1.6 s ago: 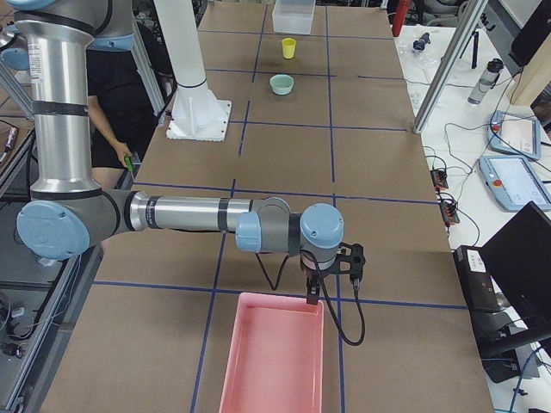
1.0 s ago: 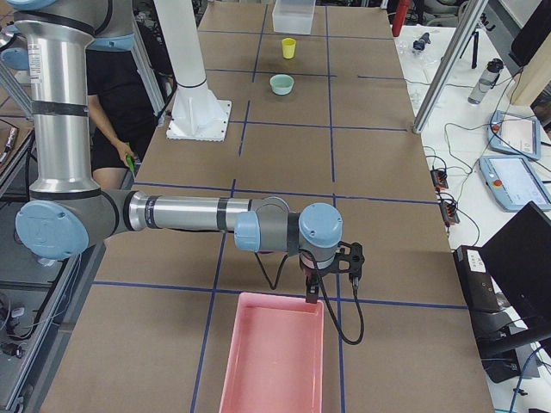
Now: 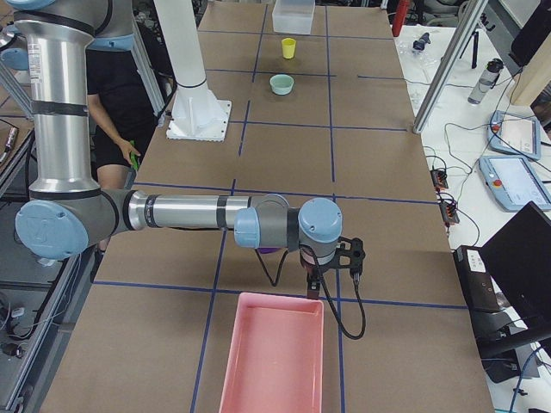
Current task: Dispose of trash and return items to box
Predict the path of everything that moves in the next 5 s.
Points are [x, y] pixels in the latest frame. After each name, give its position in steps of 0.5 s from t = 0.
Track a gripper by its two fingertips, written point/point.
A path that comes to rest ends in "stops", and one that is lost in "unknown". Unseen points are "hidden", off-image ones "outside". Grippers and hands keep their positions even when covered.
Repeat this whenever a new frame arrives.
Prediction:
yellow cup: [288, 48] [288, 48] [288, 48] [288, 48] [288, 48] [289, 47] [290, 42] [291, 38] [296, 30] [308, 14] [319, 1]
robot's left gripper: [319, 1]/[316, 6] [302, 21]/[301, 26] [294, 34]/[292, 39] [290, 40]/[288, 46] [289, 43]/[287, 49] [288, 47]/[288, 48] [287, 42]/[287, 43] [288, 38]/[288, 39] [296, 31]/[296, 31] [312, 10]/[312, 11] outside
robot's right gripper: [316, 261]/[313, 292] [319, 259]/[317, 290] [318, 259]/[316, 290] [321, 255]/[318, 286] [322, 253]/[319, 284] [321, 252]/[319, 282] [320, 243]/[317, 272] [315, 230]/[312, 256] [301, 212]/[298, 235] [289, 206]/[286, 227] [275, 208]/[272, 228]

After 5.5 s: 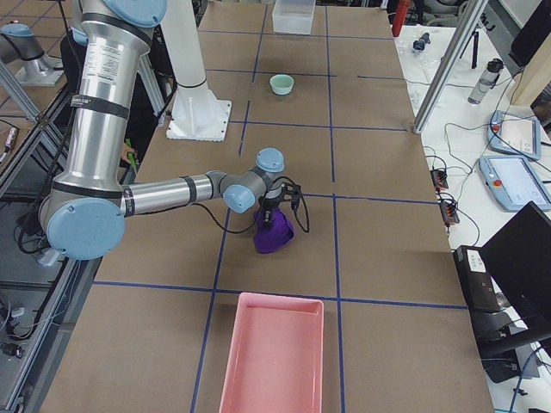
purple cloth: [273, 231] [273, 229] [279, 217] [285, 204] [291, 205] [297, 213] [299, 216] [301, 220] [302, 231] [303, 241] [298, 269]
yellow cup: hidden hidden hidden [307, 1] [303, 4] [296, 8] [294, 14] [293, 19] stops
robot's left gripper: outside outside outside outside [300, 5]/[300, 5] [295, 13]/[295, 13] [293, 16]/[293, 16] [295, 15]/[293, 18] [302, 2]/[297, 10] outside outside/[311, 4]
robot's right gripper: [270, 214]/[268, 228] [267, 217]/[267, 218] [272, 204]/[272, 205] [277, 188]/[277, 189] [286, 192]/[285, 193] [291, 202]/[291, 203] [292, 203]/[292, 205] [293, 205]/[293, 206] [293, 206]/[293, 208] [294, 226]/[294, 228] [291, 262]/[291, 264]

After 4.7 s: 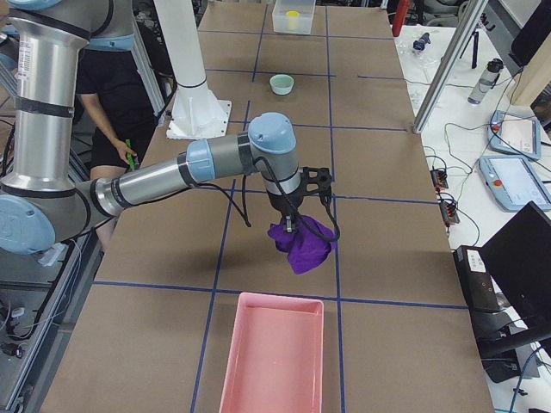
purple cloth: [303, 244] [296, 281] [291, 313] [290, 336] [289, 355] [285, 361] [282, 366] stops
mint green bowl: [282, 84] [282, 84] [282, 84] [282, 84] [282, 84] [282, 84] [282, 84] [282, 83] [286, 76] [296, 58] [306, 40]
robot's left gripper: outside [311, 7]/[309, 13] [301, 29]/[300, 33] [294, 40]/[294, 44] [286, 59]/[287, 64] [284, 71]/[286, 76] [281, 78]/[282, 83] [282, 83]/[282, 85] [281, 75]/[281, 75] [294, 55]/[294, 56] [306, 36]/[306, 36]
robot's right gripper: [294, 238]/[294, 240] [289, 272]/[289, 273] [283, 299]/[283, 300] [284, 333]/[284, 335] [279, 345]/[279, 347] [277, 341]/[278, 354] [290, 317]/[290, 352] [298, 298]/[298, 333] [304, 283]/[303, 317] [306, 263]/[303, 294] [311, 245]/[310, 275]

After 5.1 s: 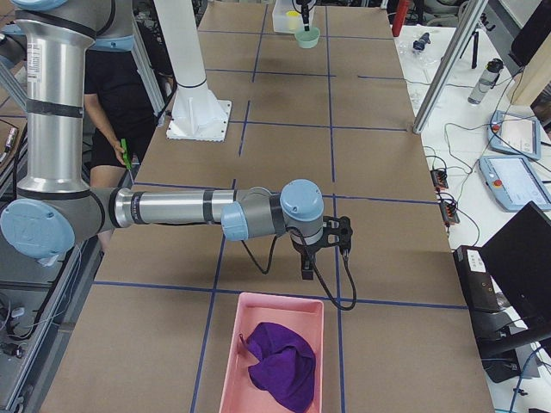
mint green bowl: [307, 37] hidden hidden hidden hidden hidden [298, 11] stops
robot's left gripper: [307, 33]/[307, 34] [315, 13]/[315, 13] outside outside outside outside outside outside outside outside outside

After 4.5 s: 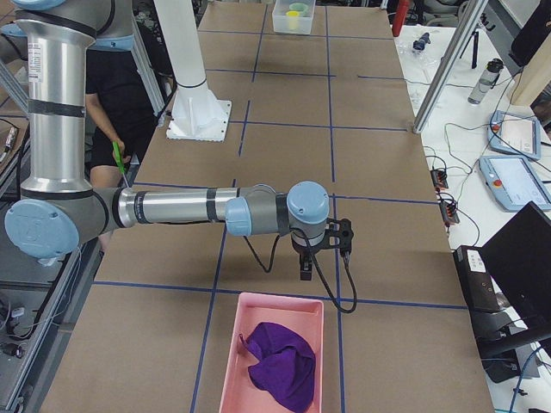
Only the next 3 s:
robot's right gripper: [308, 243]/[307, 273] [307, 246]/[305, 276] [306, 247]/[305, 277] [305, 253]/[304, 283] stops

